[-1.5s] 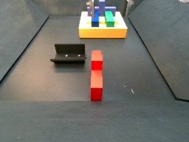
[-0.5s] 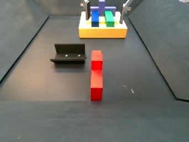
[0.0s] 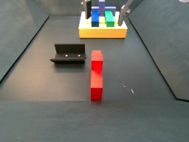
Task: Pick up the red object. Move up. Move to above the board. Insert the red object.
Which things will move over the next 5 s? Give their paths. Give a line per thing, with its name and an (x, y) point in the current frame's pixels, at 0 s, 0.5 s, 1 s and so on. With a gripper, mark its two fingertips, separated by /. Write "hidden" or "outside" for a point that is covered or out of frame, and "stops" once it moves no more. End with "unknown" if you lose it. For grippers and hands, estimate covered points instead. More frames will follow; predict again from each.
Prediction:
red three-pronged block: (97, 75) (97, 75) (97, 75) (97, 75) (97, 75) (97, 75) (97, 75) (97, 75) (97, 75) (97, 75) (101, 75)
gripper: (88, 17)/(118, 24) (93, 24)/(118, 34) (95, 39)/(114, 52) (96, 45)/(108, 62) (94, 46)/(97, 64) (92, 49)/(94, 66) (93, 53)/(95, 69) (95, 53)/(94, 71) (96, 57)/(95, 68) (95, 57)/(95, 65) (99, 57)/(99, 65)

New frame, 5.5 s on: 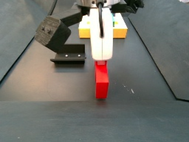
red three-pronged block: (101, 72) (103, 47) (105, 17) hidden hidden hidden hidden hidden hidden (102, 1) (103, 3)
gripper: (99, 55)/(100, 63) (100, 41)/(100, 49) outside outside outside outside outside outside outside outside outside

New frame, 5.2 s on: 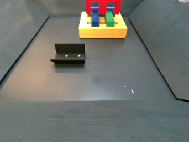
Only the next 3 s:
red three-pronged block: (103, 4) (103, 7) (104, 10) (104, 12) (104, 13) (103, 15) (102, 16)
gripper: outside outside (100, 2)/(107, 2) (100, 5)/(107, 5) (100, 6)/(108, 6) (99, 6)/(107, 6) (98, 11)/(106, 11)

